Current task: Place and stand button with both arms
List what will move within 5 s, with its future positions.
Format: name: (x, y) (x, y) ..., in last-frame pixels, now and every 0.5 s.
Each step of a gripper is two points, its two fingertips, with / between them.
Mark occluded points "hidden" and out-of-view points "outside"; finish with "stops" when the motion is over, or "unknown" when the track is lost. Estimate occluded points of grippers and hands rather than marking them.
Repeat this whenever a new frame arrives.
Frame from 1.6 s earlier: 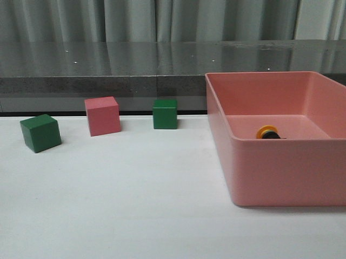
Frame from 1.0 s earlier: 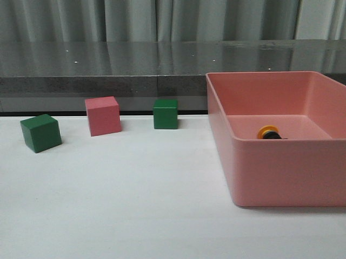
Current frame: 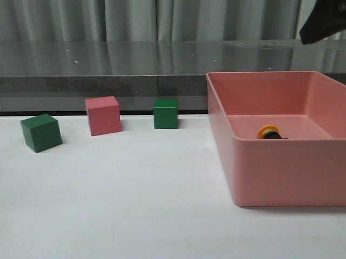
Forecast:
yellow-capped push button: (275, 140) (265, 120) (255, 100) (245, 80) (122, 93) (107, 157) (110, 166) stops
robot's right gripper: (310, 35)/(313, 36) (271, 92)/(309, 91) (268, 152)/(300, 150) (241, 91)/(261, 88) (119, 111)/(129, 96) (110, 167)/(115, 149) (105, 159)/(117, 135) outside outside outside outside

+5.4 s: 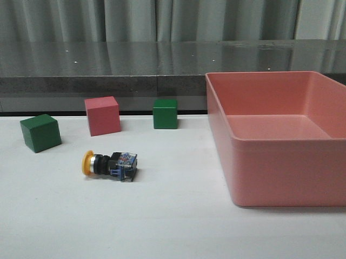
yellow-capped push button: (110, 166) (110, 166) (110, 166) (110, 166) (110, 166) (110, 166) (110, 166) (108, 160) (86, 106) (92, 122) (75, 144)
robot's left gripper: outside outside (25, 70)/(47, 85) (68, 75)/(72, 79) (78, 86)/(78, 92) (101, 135)/(96, 151) (103, 160)/(98, 177) (100, 171)/(95, 180) (72, 94)/(63, 103) (82, 98)/(72, 111) (69, 118)/(59, 133)

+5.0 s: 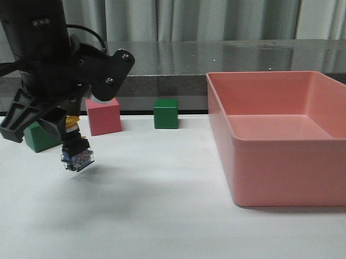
robot's left gripper: (69, 118)/(59, 133) (70, 127)/(60, 141) (73, 128)/(63, 142) (75, 126)/(63, 144) (71, 120)/(52, 150) outside outside outside stops

